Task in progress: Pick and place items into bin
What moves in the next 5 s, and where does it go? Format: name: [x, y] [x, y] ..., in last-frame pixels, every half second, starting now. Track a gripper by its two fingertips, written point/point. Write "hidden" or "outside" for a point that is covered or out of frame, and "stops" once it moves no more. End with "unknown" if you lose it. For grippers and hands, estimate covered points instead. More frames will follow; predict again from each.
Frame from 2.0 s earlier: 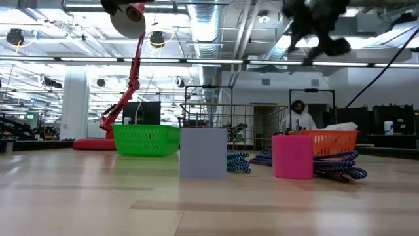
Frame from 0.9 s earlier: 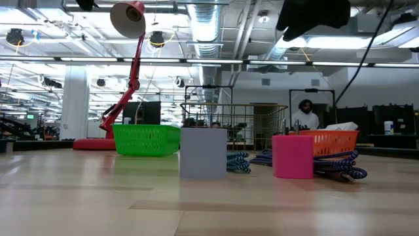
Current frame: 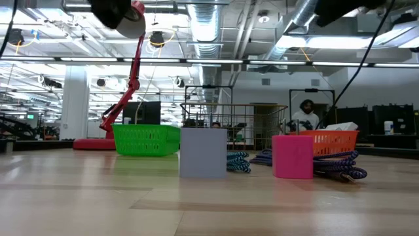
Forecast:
gray wall charger: [203, 153] [203, 153] [203, 153] [203, 153] [203, 153] [214, 153] [220, 153] [220, 153] [225, 153] [232, 153] [264, 157]
robot's left gripper: outside [139, 66]/[130, 50] [126, 175]/[118, 178] [144, 178]/[139, 183] [171, 167]/[167, 171] [193, 160]/[190, 162] [192, 160]/[185, 163] [200, 152]/[194, 154] [212, 144]/[205, 145] [230, 125]/[224, 125] [261, 178]/[257, 184]
robot's right gripper: [318, 17]/[319, 25] [342, 2]/[343, 15] outside/[356, 9] outside/[362, 6] stops

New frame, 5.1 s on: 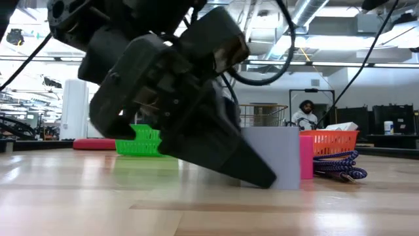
gray wall charger: [270, 158] [228, 124] [187, 89] [145, 55] [146, 69] [148, 84] hidden hidden hidden hidden hidden
green plastic basket: [147, 140] [147, 140] [147, 140] [147, 140] [147, 140] [147, 140] [143, 140] [139, 140] stops
robot's left gripper: [275, 178]/[273, 184] [242, 148]/[235, 148] [177, 55]/[173, 55] [143, 64]/[141, 65] [139, 92]/[136, 95] [146, 92]/[142, 94] [147, 92]/[141, 94] [154, 88]/[144, 92] [192, 80]/[180, 77] [249, 92]/[241, 85] [278, 97]/[276, 89]
robot's right gripper: outside/[367, 8] outside/[369, 7] outside/[359, 7] outside/[346, 10] outside/[343, 5] outside/[343, 7] outside/[343, 8] outside/[342, 7] outside/[356, 14] [376, 10]/[373, 25] [399, 17]/[390, 35]

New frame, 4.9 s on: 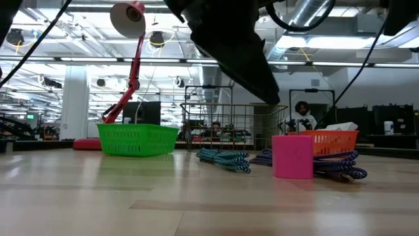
pink wall charger: [293, 156] [290, 156] [303, 156] [304, 156] [300, 156] [297, 155] [297, 155] [287, 149] [240, 117] [193, 84] [153, 99]
robot's left gripper: [276, 99]/[273, 91] [280, 128]/[278, 128] [294, 140]/[298, 143] [297, 124]/[299, 129] [296, 123]/[299, 128] [292, 137]/[292, 143] [294, 139]/[294, 145] [293, 140]/[293, 144] [266, 132]/[263, 133] [197, 72]/[192, 73] [147, 95]/[142, 96]
robot's right gripper: [398, 17]/[391, 34] [394, 3]/[384, 25] outside/[385, 22] outside/[385, 21] outside/[385, 21] outside/[386, 21] outside/[385, 20] outside/[385, 20] outside/[384, 18] outside/[367, 17] outside/[330, 12]

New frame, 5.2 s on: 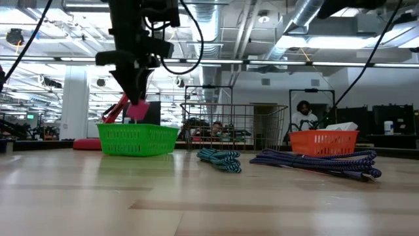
purple braided cable: [316, 164] [316, 164] [316, 164] [316, 164] [316, 164] [316, 164] [315, 164] [305, 161] [267, 131] [239, 76] [241, 106]
robot's left gripper: [141, 102]/[136, 104] [143, 105]/[129, 108] [157, 4]/outside outside outside outside outside outside outside outside outside
robot's right gripper: outside/[320, 18] [280, 6]/[288, 23] [280, 42]/[292, 55] [286, 111]/[304, 120] [242, 141]/[264, 150] [266, 127]/[285, 129] [284, 146]/[302, 146] [292, 169]/[309, 170] [247, 133]/[247, 134] [235, 76]/[235, 76] [237, 87]/[240, 87]

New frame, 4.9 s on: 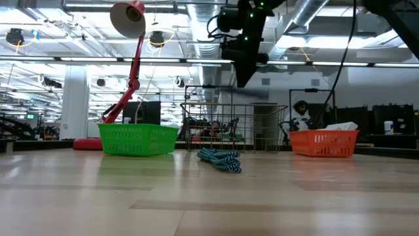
purple braided cable: [241, 92] [240, 147] stops
teal braided cable: [219, 160] [219, 160] [219, 160] [219, 160] [220, 160] [224, 155] [221, 138] [225, 78] [234, 75] [242, 109] [243, 147]
robot's right gripper: [239, 87]/[241, 86] [226, 79]/[232, 83] [206, 68]/[217, 73] [196, 88]/[211, 97] [207, 112]/[223, 119] [206, 163]/[222, 167] [221, 160]/[222, 160] [224, 67]/[224, 67] [242, 81]/[242, 81] [239, 83]/[240, 83] [228, 77]/[232, 79]

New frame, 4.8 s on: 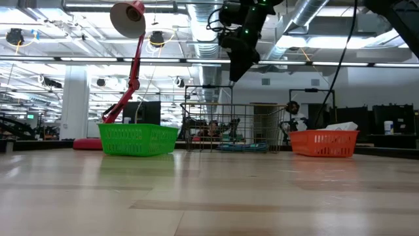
robot's left gripper: outside outside outside outside [105, 27]/outside [106, 32]/[97, 6] [106, 33]/[98, 8] [107, 55]/[100, 34] [107, 62]/[103, 44] stops
robot's right gripper: [231, 79]/[234, 80] [225, 69]/[231, 73] outside/[192, 8] outside outside outside [333, 24]/[330, 35] [323, 70]/[322, 79] [322, 75]/[321, 82] stops

